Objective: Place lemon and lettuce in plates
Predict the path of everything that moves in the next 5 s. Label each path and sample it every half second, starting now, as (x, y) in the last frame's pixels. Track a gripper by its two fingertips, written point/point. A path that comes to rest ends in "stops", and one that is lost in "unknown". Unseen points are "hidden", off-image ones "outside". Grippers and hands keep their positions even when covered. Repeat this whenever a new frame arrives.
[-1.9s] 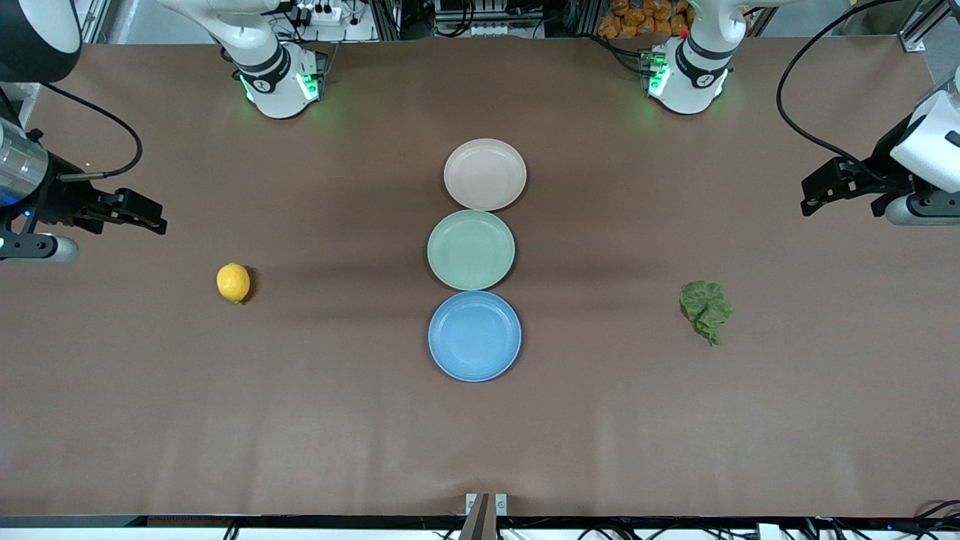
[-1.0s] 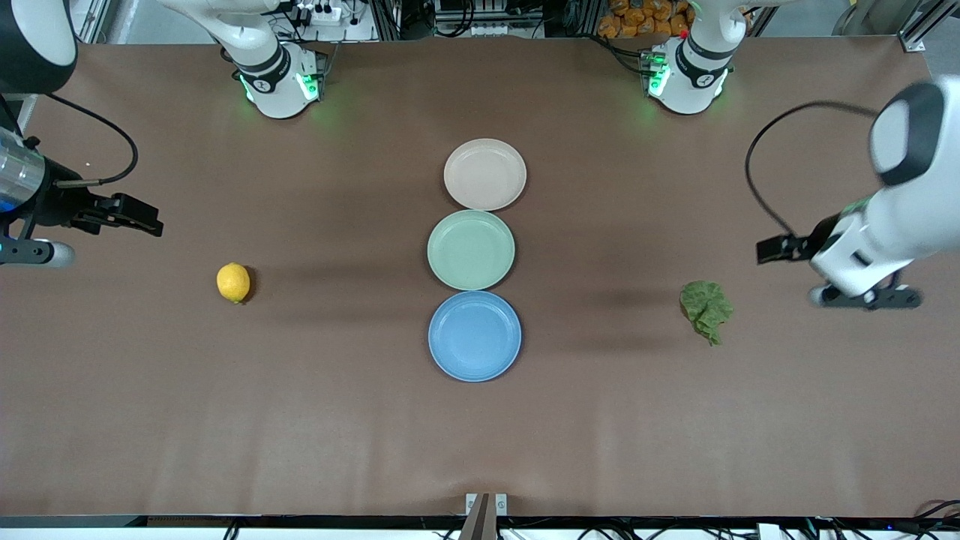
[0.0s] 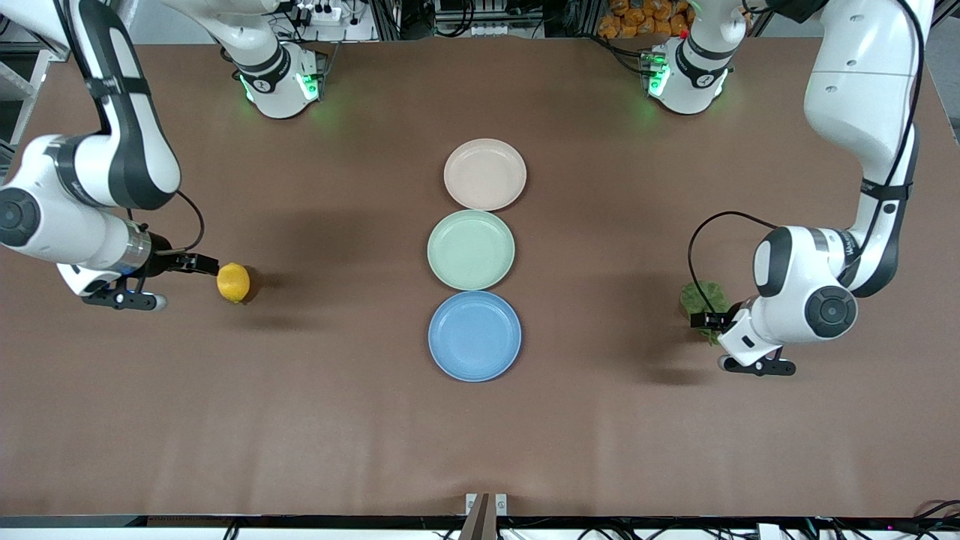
yellow lemon: (233, 282) (233, 282) (233, 282) (233, 282) (230, 281) (254, 296) (286, 316) (318, 336) (375, 359) (425, 364) (449, 358)
green lettuce leaf: (705, 309) (704, 307) (704, 305) (690, 308) (625, 268) hidden hidden hidden hidden hidden hidden
robot's left gripper: (697, 324)/(738, 327) (691, 326)/(724, 328) (698, 325)/(710, 326) (698, 326)/(700, 326) (630, 287)/(631, 287) (526, 215)/(527, 215) (474, 166)/(475, 166) (476, 165)/(477, 164) (486, 184)/(493, 181) (468, 188)/(501, 177) (502, 196)/(547, 188)
robot's right gripper: (172, 266)/(214, 270) (185, 281)/(225, 284) (199, 280)/(236, 283) (202, 280)/(239, 282) (213, 282)/(238, 284) (215, 283)/(239, 284) (234, 303)/(258, 306) (296, 335)/(320, 345) (365, 363)/(385, 378) (410, 363)/(427, 381) (448, 345)/(464, 362)

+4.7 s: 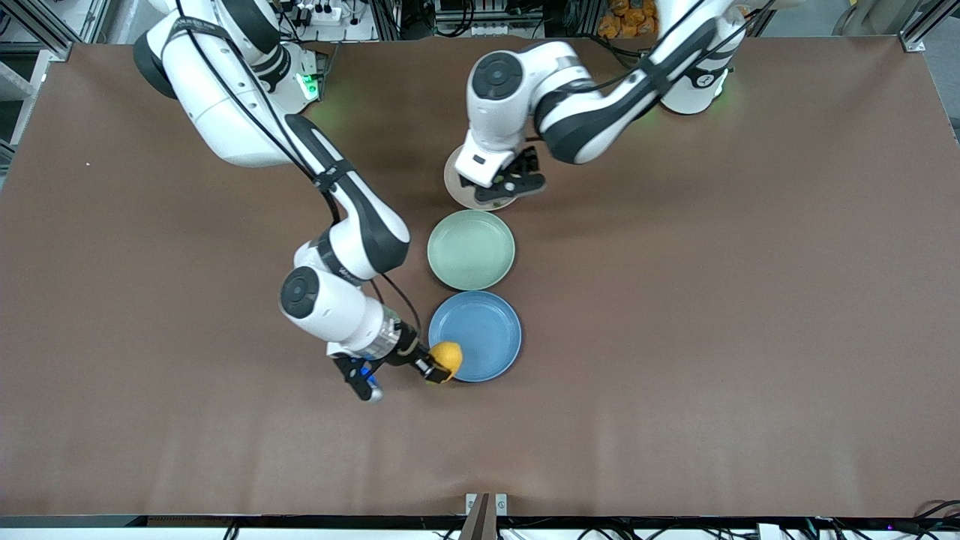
yellow lemon: (444, 360) (454, 357) (463, 354) stops
robot's left gripper: (477, 187)/(519, 177) (535, 201)/(584, 195) (641, 240)/(697, 235) (726, 250)/(785, 245) (767, 247)/(828, 243) (798, 233)/(858, 228) (799, 233)/(859, 228) (801, 234)/(861, 228) (801, 234)/(862, 228) (804, 230)/(865, 224) (807, 208)/(870, 203)
robot's right gripper: (431, 355)/(448, 373) (454, 340)/(470, 358) (450, 333)/(475, 359) (399, 345)/(427, 370) (280, 355)/(314, 373) (153, 318)/(195, 329) (80, 265)/(133, 274) (66, 224)/(126, 230) (86, 233)/(145, 238) stops

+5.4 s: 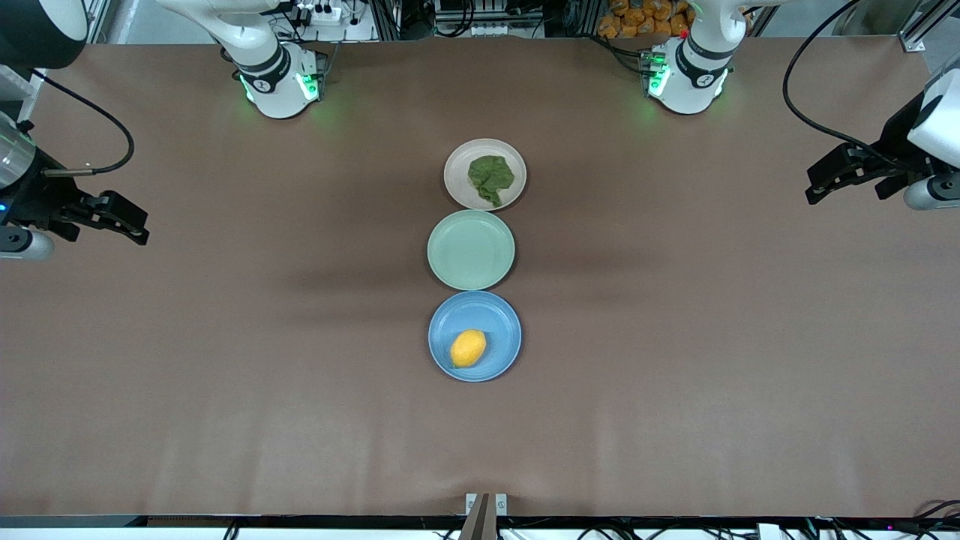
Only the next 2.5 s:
robot's right gripper: (80, 235)/(143, 239) (65, 223)/(131, 226) (62, 216)/(128, 220) (66, 215)/(131, 219) (72, 210)/(137, 213) (75, 210)/(140, 213)

